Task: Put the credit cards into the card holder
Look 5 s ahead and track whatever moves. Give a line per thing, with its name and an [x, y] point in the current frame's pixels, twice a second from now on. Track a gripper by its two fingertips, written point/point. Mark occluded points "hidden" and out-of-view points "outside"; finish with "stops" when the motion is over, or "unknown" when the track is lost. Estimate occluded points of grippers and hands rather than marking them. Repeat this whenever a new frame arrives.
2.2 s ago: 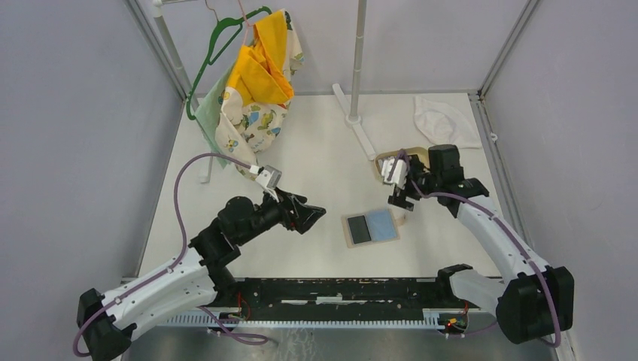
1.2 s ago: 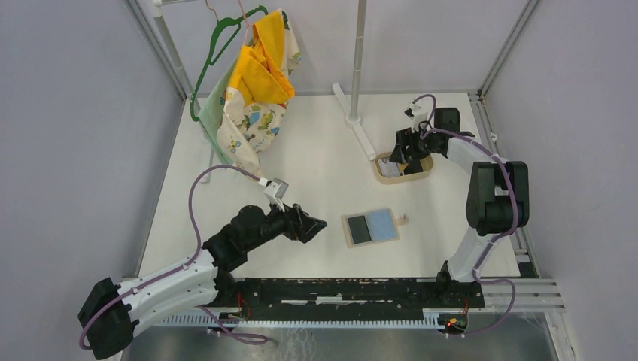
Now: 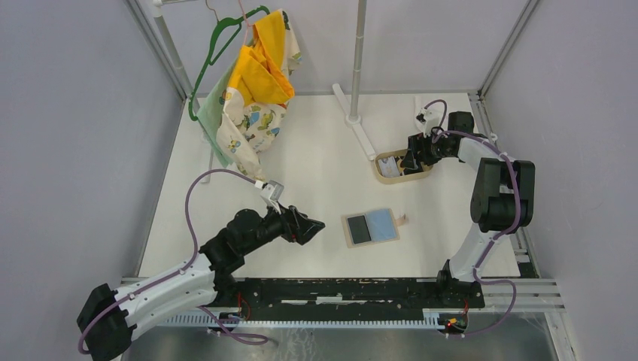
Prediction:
gold credit card with black stripe: [403, 167] [400, 169] [397, 171] [390, 171] [388, 171] [386, 170] [387, 165] [380, 165] [363, 190] [362, 223] [362, 232]
oval wooden tray: [404, 166] [400, 167] [397, 169] [390, 171] [388, 172] stops
robot's left gripper: [308, 216]/[323, 223] [308, 217]/[323, 224] [309, 217]/[324, 224] [309, 217]/[325, 224] [310, 218]/[325, 224] [311, 218]/[326, 225] [311, 218]/[327, 225] [321, 211]/[333, 219] [318, 209]/[327, 227] [335, 223]/[341, 247] [348, 221]/[352, 234]
robot's right gripper: [402, 164]/[416, 159] [397, 165]/[410, 161] [390, 168]/[397, 167] [386, 168]/[391, 169] [381, 172]/[384, 173] [383, 171]/[383, 171] [400, 155]/[400, 155] [395, 155]/[395, 155] [375, 192]/[375, 192] [374, 222]/[374, 222] [374, 230]/[374, 230]

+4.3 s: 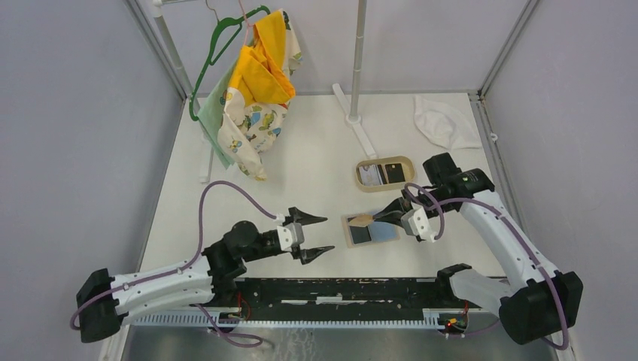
gold credit card with black stripe: [362, 220] [362, 229] [362, 233] [349, 213] [336, 198] [335, 193] [338, 189] [340, 189] [338, 196] [335, 204] [337, 215]
robot's left gripper: [328, 219]/[334, 244] [346, 222]/[351, 241] [355, 225]/[358, 235] [360, 226]/[360, 226] [336, 199]/[336, 199] [338, 192]/[338, 192] [343, 193]/[343, 193] [341, 195]/[346, 193] [332, 191]/[339, 194] [335, 201]/[335, 201] [328, 216]/[328, 216]
robot's right gripper: [373, 217]/[373, 217] [375, 229]/[375, 229] [374, 230]/[374, 230] [372, 230]/[364, 207] [356, 211]/[356, 182] [346, 211]/[346, 191] [343, 208]/[343, 196] [343, 202]/[343, 202] [341, 208]/[341, 208] [341, 215]/[340, 209] [370, 227]/[364, 197]

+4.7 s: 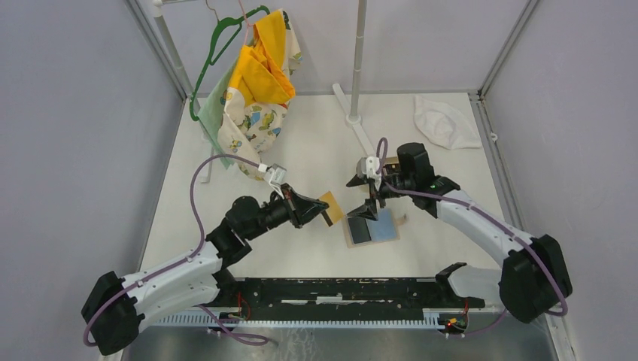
gold credit card with black stripe: [331, 208] [342, 221] [353, 234] [358, 235] [360, 234] [362, 233] stops
robot's left gripper: [328, 205]/[328, 205] [335, 215]/[335, 215] [350, 228]/[350, 228] [357, 231]/[357, 231] [371, 222]/[371, 222] [357, 227]/[357, 227] [363, 225]/[363, 225] [363, 226]/[363, 226] [361, 224]/[361, 224] stops
robot's right gripper: [348, 213]/[347, 185] [381, 230]/[373, 205] [385, 234]/[377, 210] [387, 228]/[379, 203] [390, 230]/[382, 205] [391, 230]/[385, 206] [396, 233]/[389, 211] [397, 233]/[390, 214] [393, 233]/[387, 215] stops

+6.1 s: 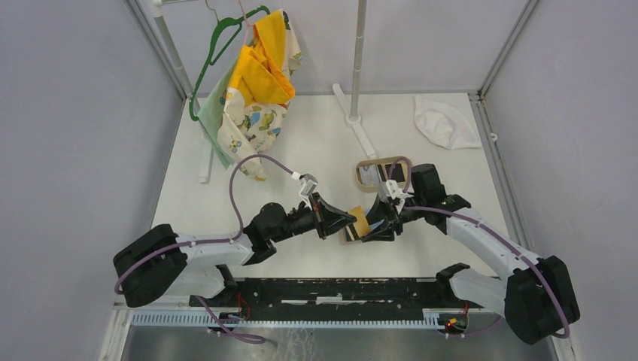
robot's left gripper: [356, 218]/[356, 218] [347, 224]/[351, 230] [348, 225]/[350, 229] [352, 226]/[352, 226] [347, 228]/[347, 228] [352, 231]/[352, 231] [358, 228]/[358, 228] stops
robot's right gripper: [361, 238]/[358, 227] [359, 233]/[359, 233] [358, 234]/[358, 234] [360, 237]/[358, 234] [378, 203]/[382, 190] [389, 206]/[391, 201] [388, 211]/[389, 207] [388, 215]/[389, 212] stops

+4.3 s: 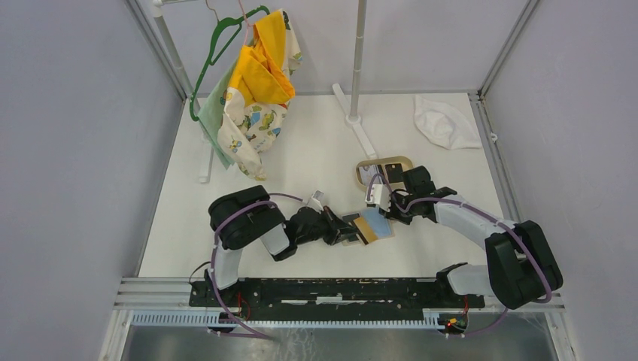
gold credit card with black stripe: [365, 230] [367, 228] [370, 226] [373, 224] stops
robot's left gripper: [359, 230]/[359, 230] [361, 228]/[361, 228] [364, 225]/[364, 225] [367, 222]/[367, 222] [370, 222]/[370, 222] [371, 221]/[371, 221] [368, 223]/[370, 221] [367, 222]/[370, 221] stops
robot's right gripper: [388, 217]/[389, 215] [388, 218]/[389, 216] [388, 218]/[388, 216] [388, 218]/[388, 216] [388, 218]/[389, 216] [388, 215]/[389, 210] [379, 218]/[379, 211] [368, 237]/[367, 235] [364, 233]/[364, 232] [366, 232]/[366, 232] [367, 228]/[367, 227]

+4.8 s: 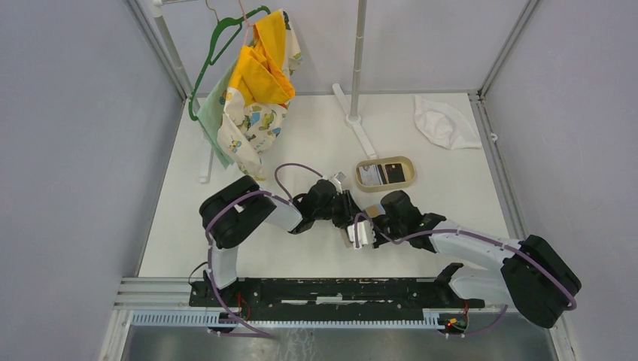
robot's left gripper: [365, 222]/[369, 220] [357, 219]/[363, 217] [328, 196]/[344, 201] [304, 201]/[325, 205] [303, 209]/[322, 214] [311, 218]/[324, 222] [319, 225]/[328, 228] [329, 230]/[334, 232] [337, 234]/[341, 235] stops
robot's right gripper: [367, 229]/[367, 228] [371, 218]/[371, 209] [373, 212]/[374, 196] [371, 221]/[374, 206] [370, 219]/[375, 206] [371, 220]/[378, 212] [372, 221]/[378, 215] [371, 221]/[379, 215] [374, 217]/[382, 211] [374, 218]/[382, 211] [371, 219]/[377, 214]

